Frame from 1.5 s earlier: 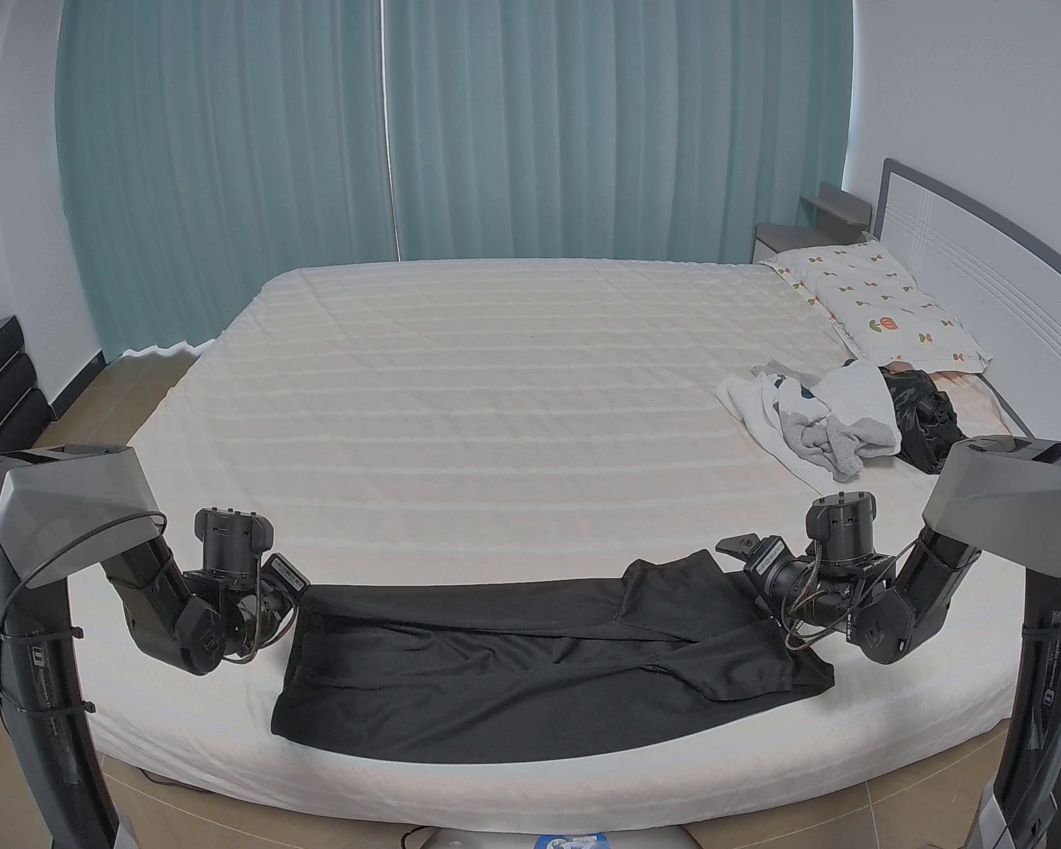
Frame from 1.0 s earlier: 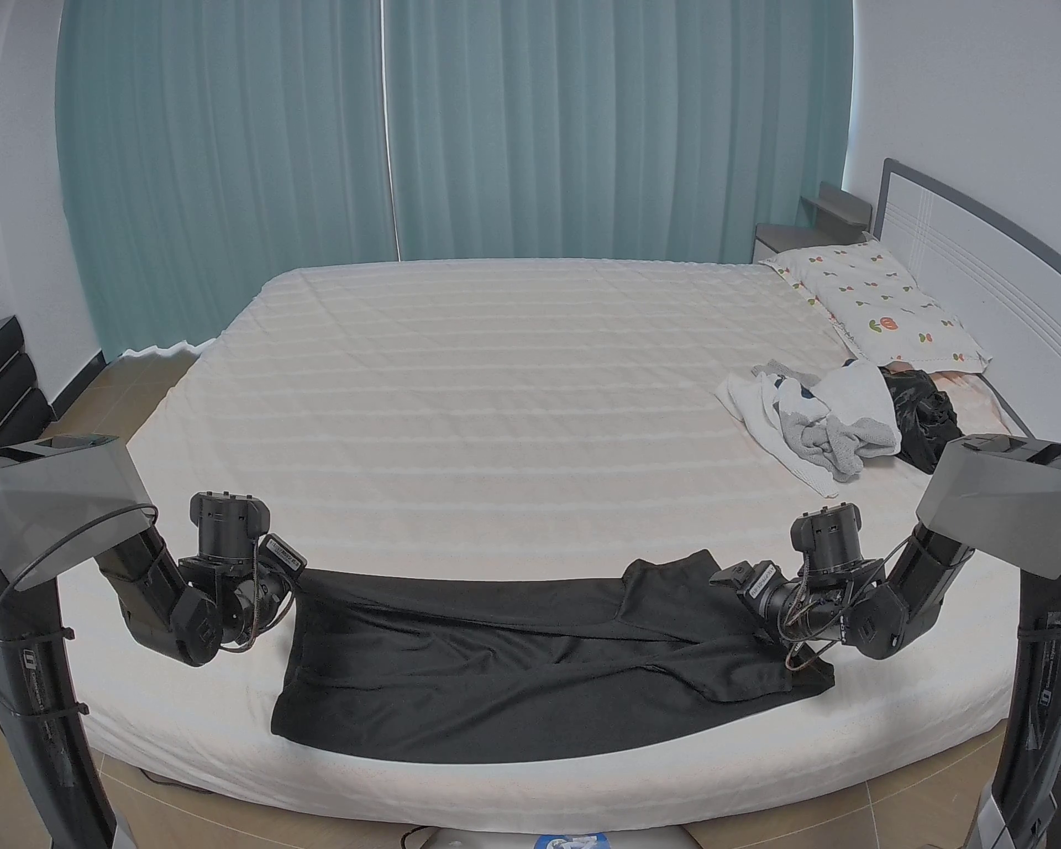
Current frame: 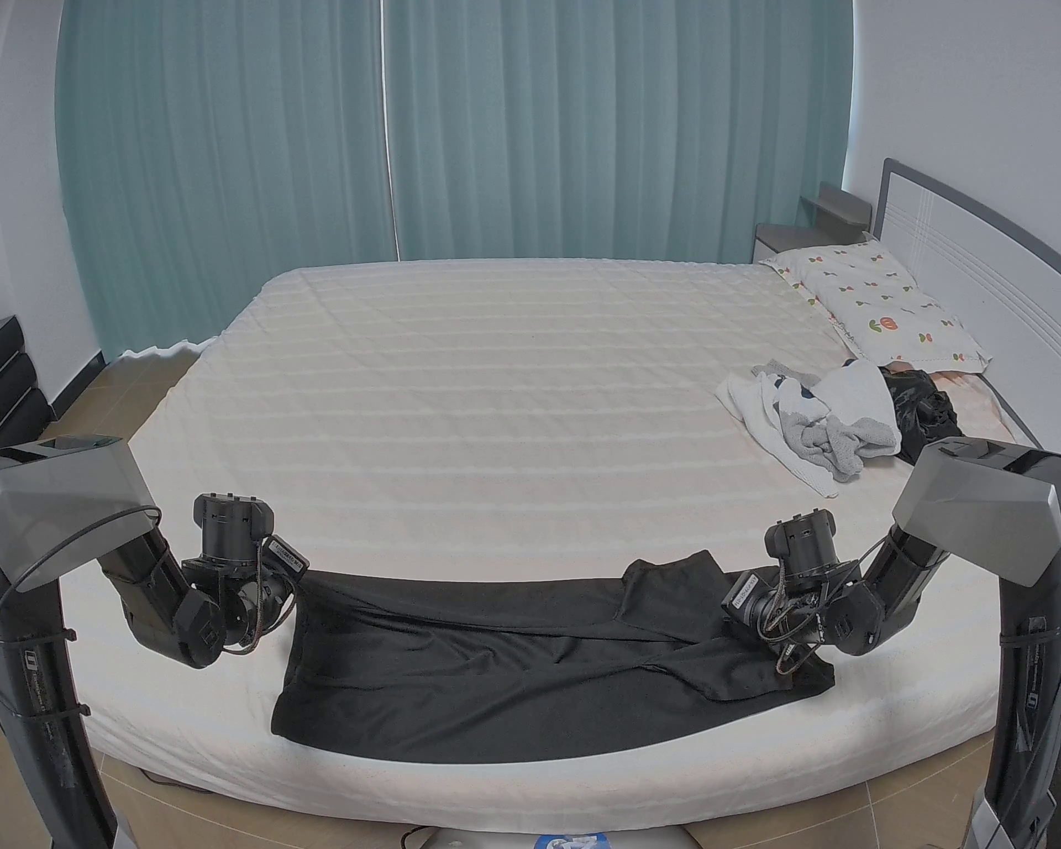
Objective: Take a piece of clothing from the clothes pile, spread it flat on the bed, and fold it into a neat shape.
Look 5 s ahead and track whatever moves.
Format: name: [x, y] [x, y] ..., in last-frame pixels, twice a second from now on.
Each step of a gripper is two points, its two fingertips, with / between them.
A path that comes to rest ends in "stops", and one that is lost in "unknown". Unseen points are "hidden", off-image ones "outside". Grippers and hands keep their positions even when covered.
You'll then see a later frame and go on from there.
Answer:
black garment: [540, 660] [540, 660] [540, 660] [540, 660] [540, 660] [543, 659] [545, 641] [546, 630] [547, 622] [547, 623] [548, 637]
robot's left gripper: [288, 575]/[290, 572] [288, 576]/[290, 573] [288, 577]/[290, 573] [288, 576]/[290, 573] [287, 575]/[289, 572] [285, 575]/[288, 572] [279, 561]/[282, 559] [275, 539]/[277, 537] [278, 537]/[281, 535] [273, 529]/[276, 527] [273, 564]/[276, 562]
robot's right gripper: [729, 611]/[733, 614] [736, 604]/[738, 606] [707, 579]/[753, 624] [707, 584]/[751, 628] [733, 604]/[735, 606] [741, 569]/[744, 572] [751, 507]/[754, 509] [751, 470]/[753, 472] [760, 460]/[762, 462] [767, 453]/[769, 456] [773, 498]/[775, 500]

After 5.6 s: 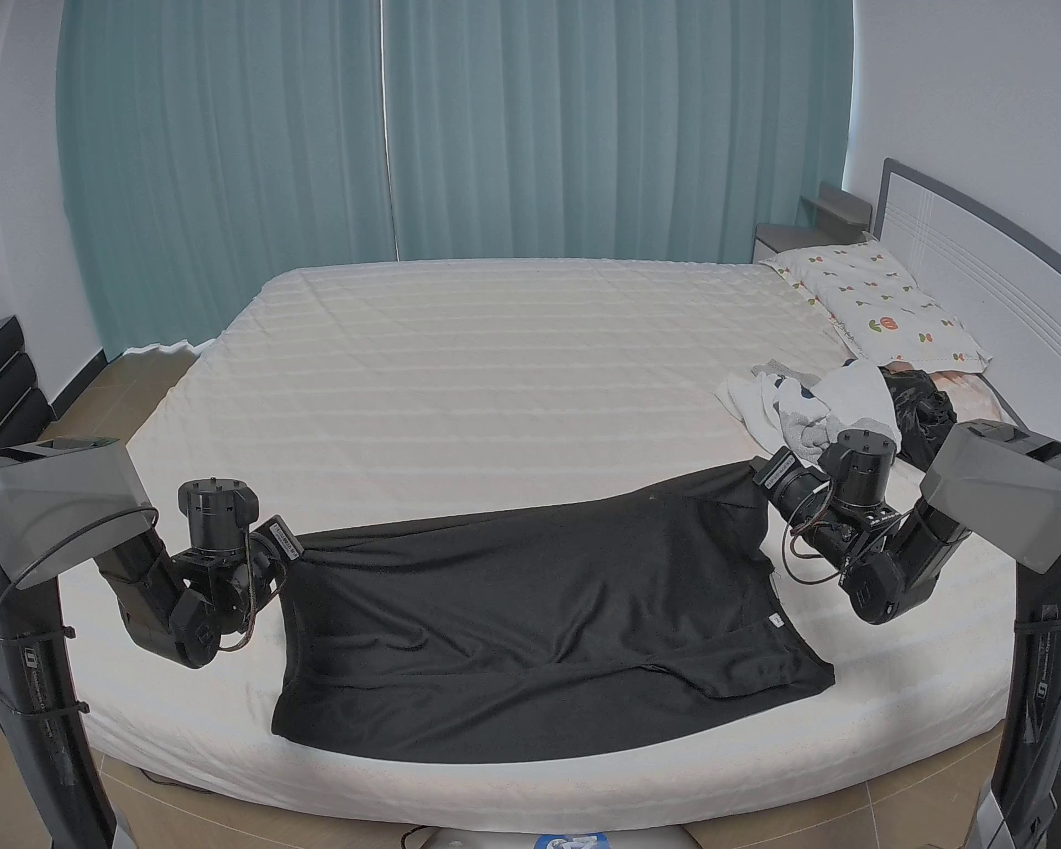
black garment: [545, 620] [543, 622] [543, 635] [547, 659] stops
robot's left gripper: [271, 539]/[274, 537] [263, 529]/[266, 527] [267, 552]/[270, 550] [271, 597]/[274, 595] [287, 650]/[291, 649] [269, 668]/[315, 657] [240, 661]/[301, 636] [269, 660]/[333, 642] [292, 673]/[359, 664] [325, 670]/[330, 670] [297, 650]/[303, 649]
robot's right gripper: [761, 457]/[762, 459] [753, 459]/[755, 461] [756, 483]/[758, 485] [762, 552]/[764, 554] [760, 591]/[763, 592] [740, 592]/[781, 608] [790, 567]/[833, 599] [819, 591]/[853, 635] [809, 598]/[843, 642] [797, 588]/[829, 634] [789, 594]/[818, 644]

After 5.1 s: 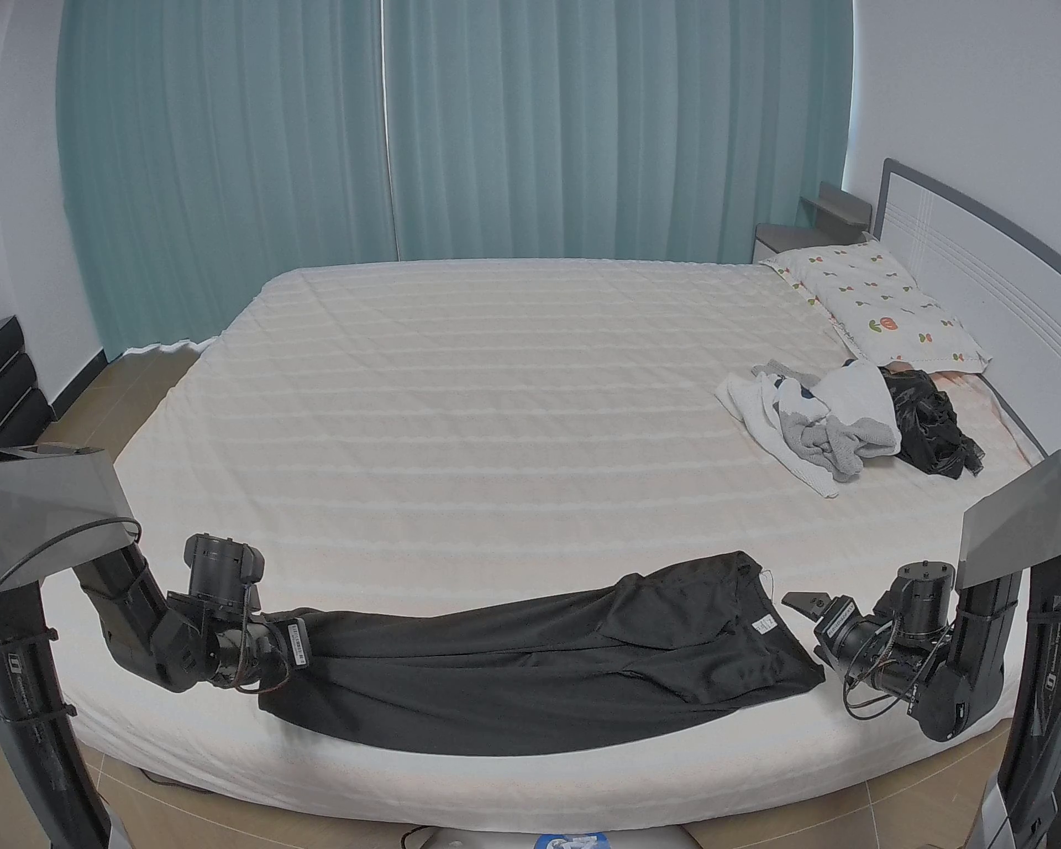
black garment: [545, 663] [532, 661] [533, 651] [538, 642] [544, 640] [522, 637] [485, 635] [441, 633] [428, 640] [428, 635] [431, 625]
robot's left gripper: [292, 648]/[298, 647] [277, 644]/[282, 643] [281, 640]/[286, 639] [307, 619]/[313, 618] [331, 601]/[337, 599] [358, 593]/[364, 591] [407, 569]/[413, 567] [466, 560]/[472, 558] [483, 576]/[509, 566] [448, 592]/[524, 555] [389, 643]/[459, 599]
robot's right gripper: [789, 595]/[818, 644] [789, 599]/[818, 648] [789, 600]/[819, 650] [789, 600]/[819, 650] [789, 602]/[819, 652] [790, 601]/[820, 650] [790, 603]/[820, 652] [789, 606]/[819, 655] [786, 609]/[817, 658] stops

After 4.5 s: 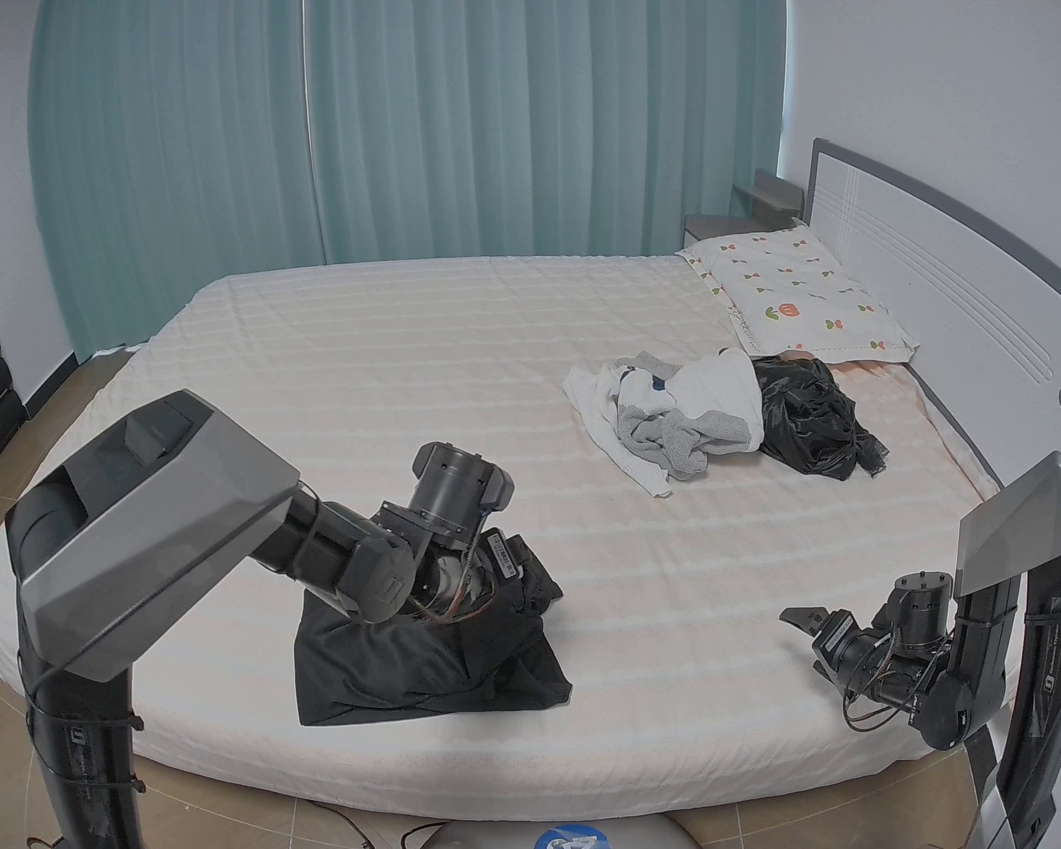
black garment: [428, 635] [431, 625] [435, 616] [467, 613] [518, 616] [557, 619] [588, 623] [607, 625] stops
robot's left gripper: [448, 592]/[524, 555] [389, 643]/[459, 599] [359, 650]/[424, 603] [336, 635]/[394, 584] [314, 623]/[365, 567] [311, 621]/[359, 565] [312, 624]/[360, 568] [312, 627]/[360, 572] stops
robot's right gripper: [786, 611]/[817, 660] [783, 616]/[815, 664] [761, 615]/[798, 658] [707, 622]/[761, 646] [665, 604]/[729, 622] [647, 580]/[717, 592] [644, 573]/[715, 581] [654, 587]/[709, 592] [720, 600]/[725, 601] [742, 633]/[760, 637] [732, 578]/[793, 599]

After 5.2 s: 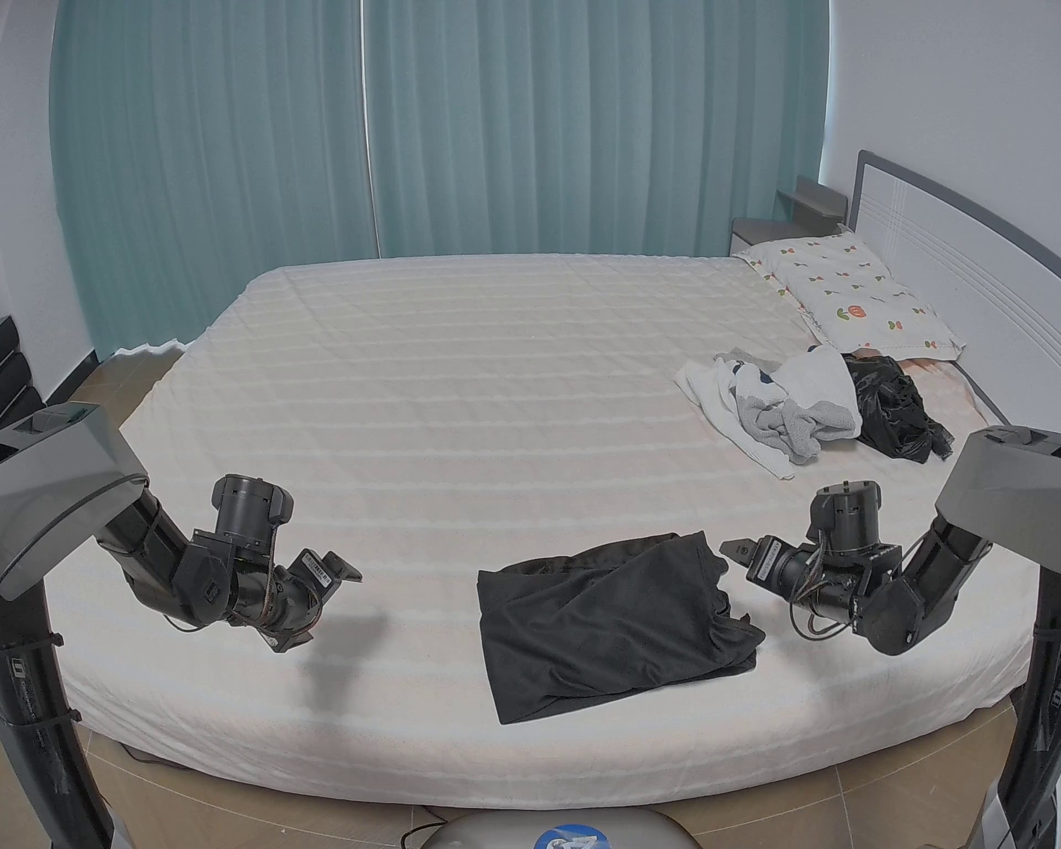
black garment: [608, 627] [608, 627] [615, 652] [619, 650] [622, 648] [623, 648] [623, 648] [626, 650] [630, 653] stops
robot's right gripper: [726, 543]/[783, 573] [687, 528]/[738, 568] [674, 531]/[725, 570] [703, 548]/[705, 550] [724, 539]/[726, 541] [709, 529]/[748, 567] [718, 609]/[769, 629] [755, 659]/[759, 660] [783, 683]/[786, 684] [783, 683]/[802, 685] [763, 599]/[812, 621]

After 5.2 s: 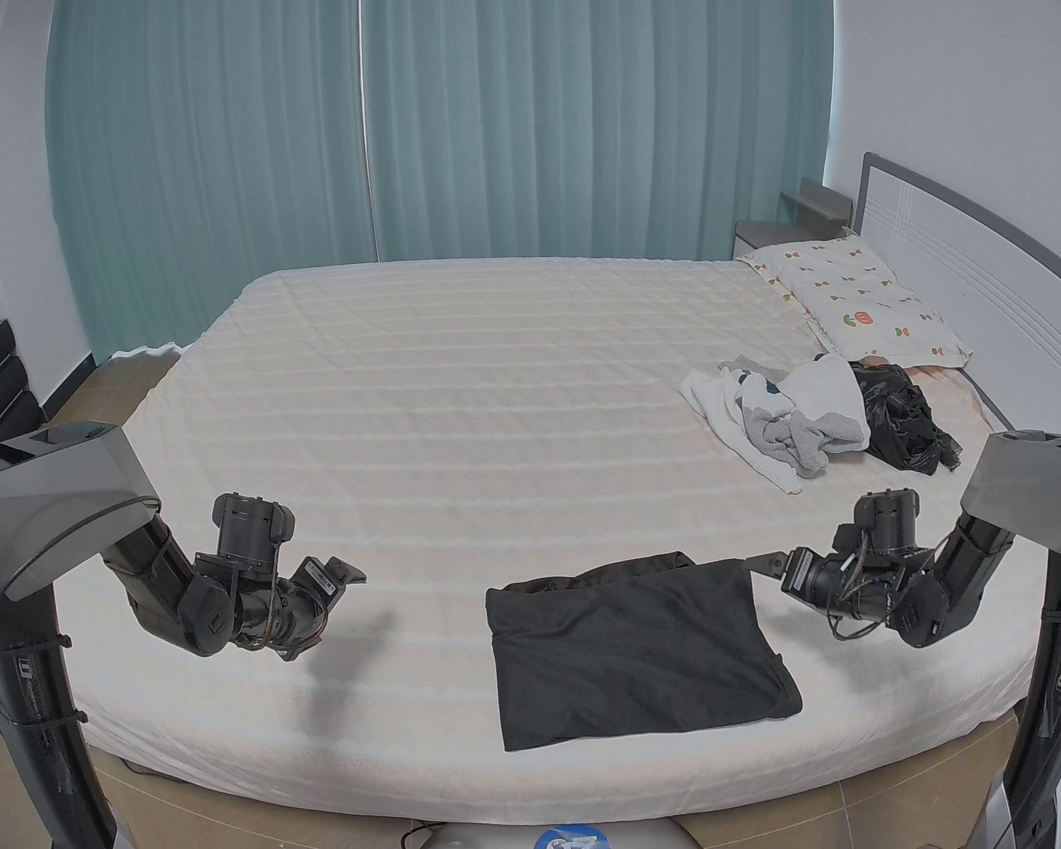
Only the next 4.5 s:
black garment: [635, 653] [635, 653] [636, 652] [640, 648] [640, 648] [640, 648] [615, 650] [574, 654] stops
robot's left gripper: [321, 636]/[364, 578] [321, 636]/[365, 579] [321, 636]/[365, 579] [321, 636]/[365, 579] [321, 636]/[365, 579] [341, 647]/[389, 591] [367, 661]/[421, 608] [382, 665]/[447, 624] [413, 665]/[486, 648] [433, 666]/[505, 652]
robot's right gripper: [748, 559]/[795, 587] [701, 548]/[747, 576] [725, 551]/[728, 553] [734, 540]/[737, 542] [723, 521]/[764, 558] [748, 552]/[792, 586] [755, 565]/[800, 599] [749, 569]/[795, 602] stops

